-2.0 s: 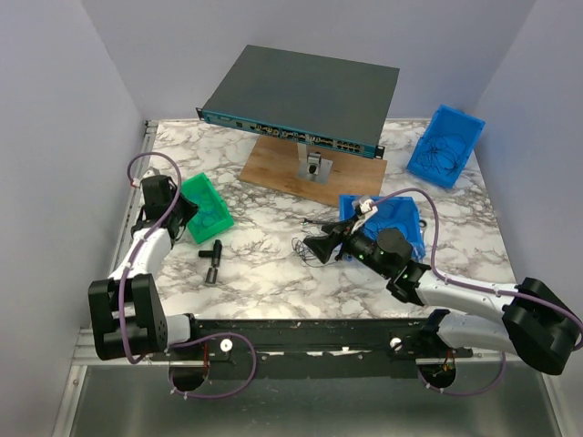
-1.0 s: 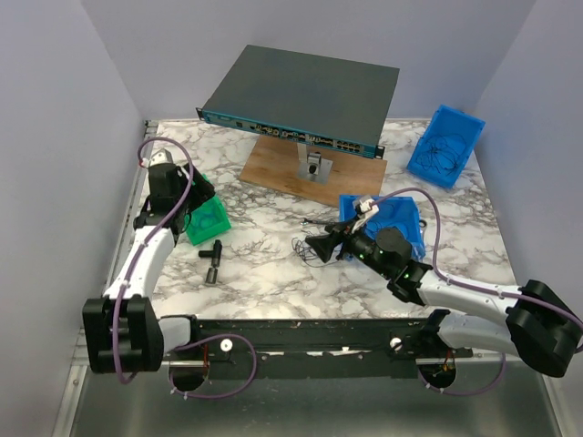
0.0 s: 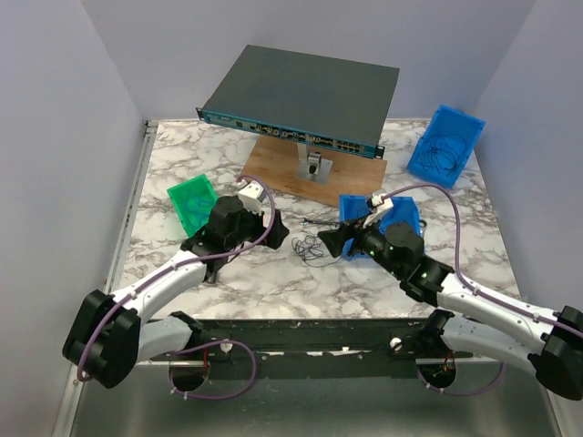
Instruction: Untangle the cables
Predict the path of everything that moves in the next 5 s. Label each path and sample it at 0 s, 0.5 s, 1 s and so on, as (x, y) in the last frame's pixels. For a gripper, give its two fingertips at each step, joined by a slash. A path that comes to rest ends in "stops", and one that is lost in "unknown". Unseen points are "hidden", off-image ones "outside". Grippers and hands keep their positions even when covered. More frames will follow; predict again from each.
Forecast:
thin black cable: (312, 251) (312, 251) (312, 251) (312, 251) (301, 252) (284, 250) (281, 249) (281, 248) (281, 249) (287, 245) (321, 199)
thin dark purple cable: (307, 249) (307, 249) (307, 249) (307, 249) (295, 249) (277, 247) (273, 247) (273, 247) (273, 247) (276, 245) (281, 216)
robot's left gripper: (263, 220)/(288, 230) (281, 226)/(301, 238) (297, 226)/(314, 237) (305, 241)/(305, 241) (285, 236)/(285, 236) (267, 229)/(267, 229) (266, 229)/(266, 229) (267, 229)/(267, 229) (267, 229)/(267, 229) (258, 225)/(258, 225) (233, 225)/(233, 225)
robot's right gripper: (319, 232)/(340, 222) (322, 232)/(344, 224) (324, 233)/(346, 226) (323, 234)/(345, 228) (306, 233)/(330, 227) (295, 240)/(318, 234) (291, 244)/(308, 239) (291, 234)/(315, 226) (290, 243)/(308, 236) (310, 233)/(310, 232) (374, 157)/(374, 157)

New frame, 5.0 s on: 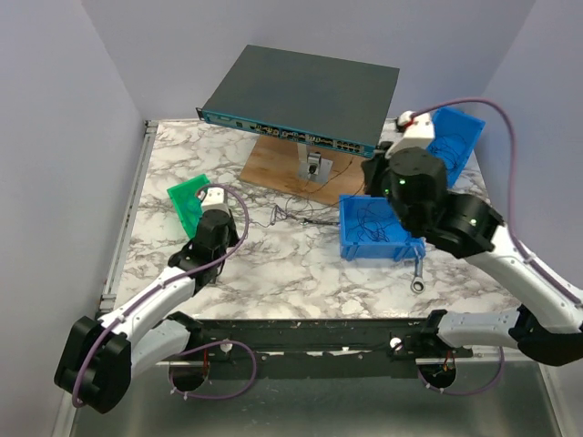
thin black cable: (319, 200) (357, 180) (348, 192) (346, 207) (349, 200) (353, 182) (367, 178) (369, 179) (372, 185) (364, 196) (336, 235)
thin dark purple cable: (281, 217) (291, 212) (297, 218) (318, 230) (328, 226) (332, 213) (356, 213) (351, 212) (307, 215) (279, 218) (274, 234)
robot's left gripper: (234, 224)/(234, 224) (228, 227)/(228, 227) (241, 226)/(241, 226) (272, 232)/(290, 242) (295, 236)/(311, 250) (301, 223)/(317, 239) (315, 212)/(332, 225) (343, 217)/(343, 217) (258, 201)/(258, 201) (210, 204)/(210, 204) (236, 214)/(236, 214)
robot's right gripper: (366, 162)/(366, 162) (438, 119)/(438, 119) (418, 145)/(419, 145) (359, 183)/(359, 183) (377, 157)/(378, 157) (380, 141)/(381, 141) (387, 134)/(388, 134) (386, 133)/(387, 133) (475, 129)/(475, 130) (472, 134)/(473, 134) (361, 213)/(361, 213)

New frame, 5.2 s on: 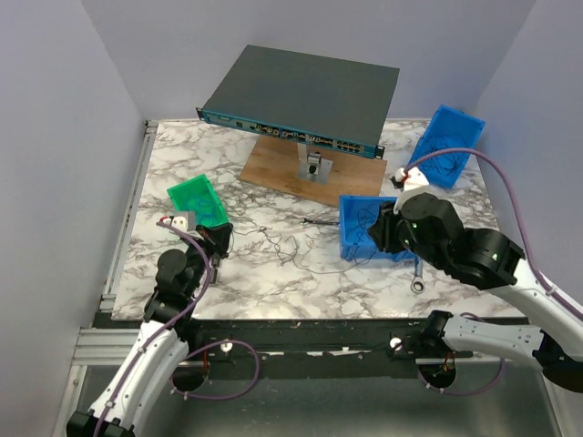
thin black cable: (323, 258) (296, 261) (285, 259) (278, 257) (278, 257) (278, 252) (316, 251) (363, 251) (413, 246) (416, 231) (387, 230)
thin dark purple cable: (271, 243) (267, 250) (261, 247) (258, 244) (258, 244) (256, 238) (268, 234) (283, 231) (295, 237) (291, 250) (301, 245)
robot's left gripper: (230, 223)/(230, 223) (226, 227)/(226, 227) (224, 226)/(224, 226) (224, 226)/(224, 226) (224, 227)/(224, 227) (221, 227)/(221, 227) (209, 228)/(209, 228) (193, 234)/(193, 234) (184, 239)/(184, 239) (196, 232)/(196, 232) (228, 229)/(244, 230)
robot's right gripper: (366, 230)/(377, 227) (306, 263)/(327, 249) (280, 290)/(304, 272) (281, 280)/(302, 260) (274, 280)/(294, 257) (296, 265)/(296, 265) (340, 242)/(340, 242) (394, 227)/(395, 227) (448, 211)/(448, 211) (464, 200)/(464, 200) (429, 196)/(429, 196)

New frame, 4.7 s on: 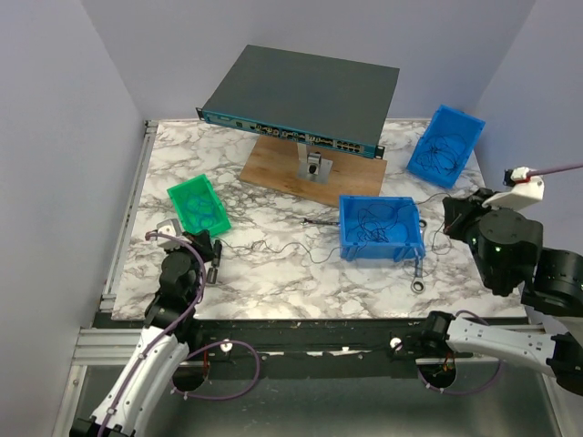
thin black cable: (401, 228) (378, 232) (380, 230) (382, 228) (436, 225) (487, 227) (438, 194) (475, 119) (499, 64) (473, 75) (458, 80)
thin dark purple cable: (291, 249) (308, 242) (308, 241) (308, 241) (283, 242) (255, 243) (255, 247) stops
robot's left gripper: (207, 230)/(207, 230) (242, 226)/(268, 234) (305, 211)/(326, 229) (316, 223)/(330, 235) (301, 230)/(301, 230) (252, 225)/(252, 225) (254, 231)/(254, 231) (251, 236)/(251, 236) stops
robot's right gripper: (449, 197)/(450, 198) (412, 197)/(413, 197) (410, 192)/(410, 192) (408, 191)/(409, 191) (429, 188)/(429, 188) (494, 178)/(494, 178) (451, 131)/(452, 131) (454, 66)/(455, 66) (478, 24)/(479, 24) (463, 26)/(464, 26) (460, 26)/(461, 26)

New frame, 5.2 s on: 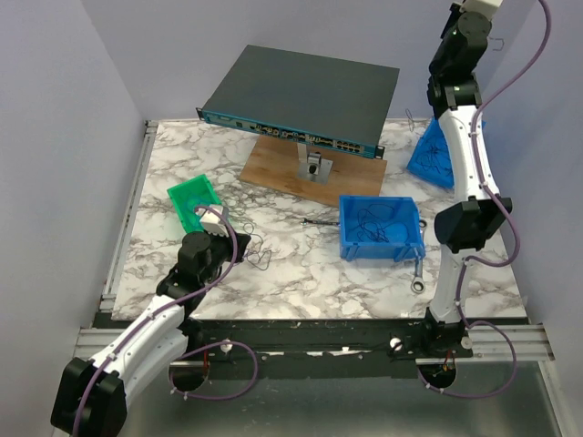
thin black cable: (453, 82) (478, 73) (499, 82) hidden (442, 153) (442, 155) hidden (443, 153) stops
robot's left gripper: (249, 235)/(249, 235) (249, 235)/(249, 235) (249, 236)/(249, 236) (249, 235)/(249, 235) (250, 237)/(250, 237) (251, 232)/(252, 232) (243, 242)/(245, 242) (239, 244)/(239, 244) (223, 251)/(247, 244) (207, 254)/(235, 242) (172, 245)/(207, 233)
robot's right gripper: (470, 10)/(471, 10) outside (475, 48)/(476, 49) (440, 99)/(441, 99) (444, 139)/(444, 139) (432, 127)/(454, 138) (403, 148)/(432, 160) (374, 179)/(401, 182) (341, 214)/(360, 209) (284, 234)/(305, 222) (242, 243)/(265, 228)

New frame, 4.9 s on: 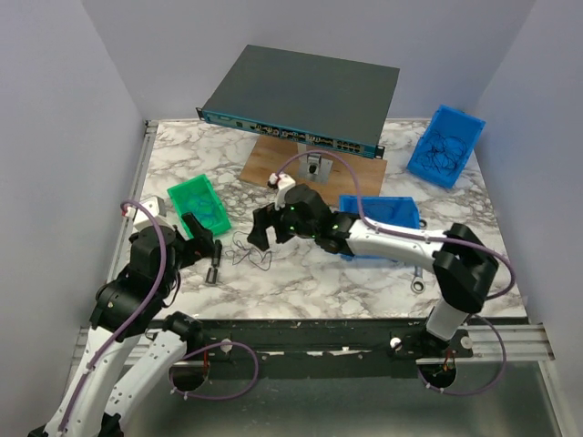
thin dark purple cable: (249, 251) (249, 251) (251, 261) (283, 246) (365, 215) (382, 225) (386, 229) (382, 228) stops
robot's left gripper: (176, 244)/(210, 232) (167, 247)/(202, 237) (167, 247)/(203, 236) (186, 247)/(219, 242) (209, 244)/(239, 242) (212, 244)/(241, 242) (217, 245)/(245, 243) (217, 245)/(246, 244) (216, 240)/(245, 242) (217, 235)/(245, 229) (177, 210)/(208, 201)
robot's right gripper: (248, 240)/(272, 226) (224, 254)/(248, 237) (239, 260)/(240, 259) (278, 233)/(279, 233) (362, 193)/(363, 193) (386, 206)/(386, 207) (386, 221)/(387, 221) (373, 202)/(398, 220) (386, 188)/(416, 199) (369, 195)/(397, 197) (417, 177)/(444, 189)

